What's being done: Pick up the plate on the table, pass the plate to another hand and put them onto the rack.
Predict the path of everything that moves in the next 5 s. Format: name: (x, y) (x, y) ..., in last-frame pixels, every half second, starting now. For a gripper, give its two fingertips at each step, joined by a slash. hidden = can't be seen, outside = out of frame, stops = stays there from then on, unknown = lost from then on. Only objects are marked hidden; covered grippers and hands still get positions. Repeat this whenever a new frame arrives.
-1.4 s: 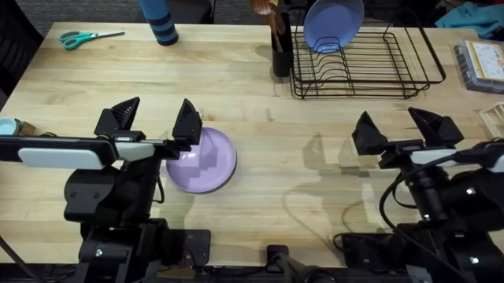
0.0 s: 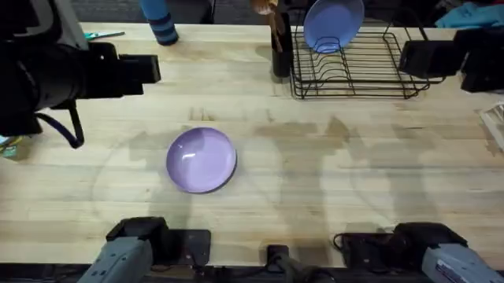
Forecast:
purple plate: (201, 160) (201, 160) (201, 160) (201, 160) (201, 160) (201, 160) (201, 160) (198, 158) (205, 153) (209, 130) (235, 104)
robot's left gripper: (79, 67)/(139, 66) (100, 95)/(152, 93) (137, 103)/(179, 104) (154, 119)/(190, 123) (161, 135)/(194, 138) (162, 135)/(195, 139) (162, 139)/(195, 143) (170, 139)/(191, 140) (183, 133)/(186, 133) (185, 110)/(185, 110) (209, 84)/(209, 84)
robot's right gripper: (410, 45)/(468, 40) (410, 45)/(468, 40) (410, 45)/(468, 40) (410, 45)/(468, 40) (410, 45)/(468, 40) (410, 46)/(468, 41) (409, 46)/(467, 41) (409, 48)/(466, 43) (406, 56)/(462, 51) stops

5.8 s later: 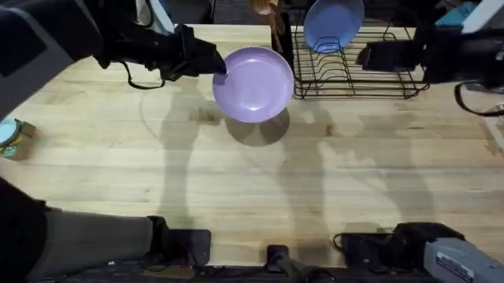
purple plate: (254, 84) (254, 84) (254, 84) (254, 84) (253, 84) (252, 84) (252, 84) (251, 82) (256, 81) (268, 85) (304, 42)
robot's left gripper: (222, 67)/(222, 67) (222, 66)/(222, 66) (222, 66)/(222, 66) (222, 66)/(222, 66) (222, 66)/(222, 66) (222, 66)/(222, 66) (222, 66)/(222, 66) (218, 69)/(226, 63) (212, 74)/(236, 56) (192, 60)/(215, 39) (144, 9)/outside
robot's right gripper: (364, 55)/(403, 55) (347, 47)/(378, 58) (338, 40)/(360, 72) (280, 75)/(310, 93) (275, 77)/(303, 92) (281, 78)/(294, 85) (288, 81)/(288, 81) (288, 78)/(288, 78) (293, 76)/(293, 76) (297, 76)/(297, 76) (336, 18)/(336, 18)

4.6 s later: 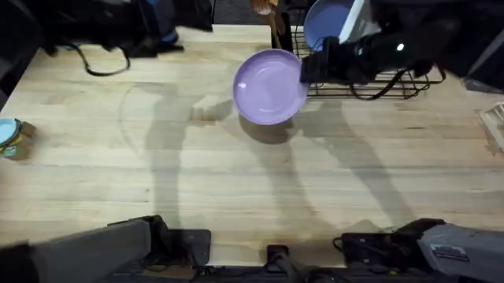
purple plate: (270, 86) (313, 31) (361, 5) (368, 2) (369, 0) (353, 1) (342, 6) (336, 14) (335, 24) stops
robot's left gripper: (183, 47)/(208, 26) (138, 9)/outside (134, 11)/outside stops
robot's right gripper: (302, 75)/(302, 75) (348, 1)/(348, 1) outside outside outside outside outside outside (334, 2)/(334, 2) (333, 6)/(334, 0) (332, 12)/outside

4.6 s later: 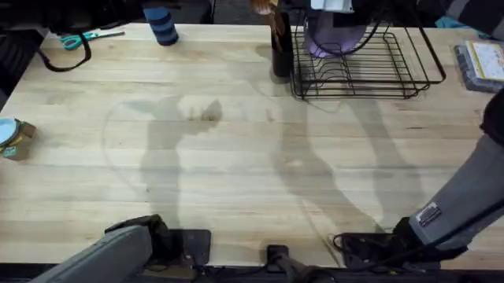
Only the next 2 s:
robot's right gripper: (332, 8)/outside (332, 12)/outside outside (360, 14)/outside (396, 18)/outside

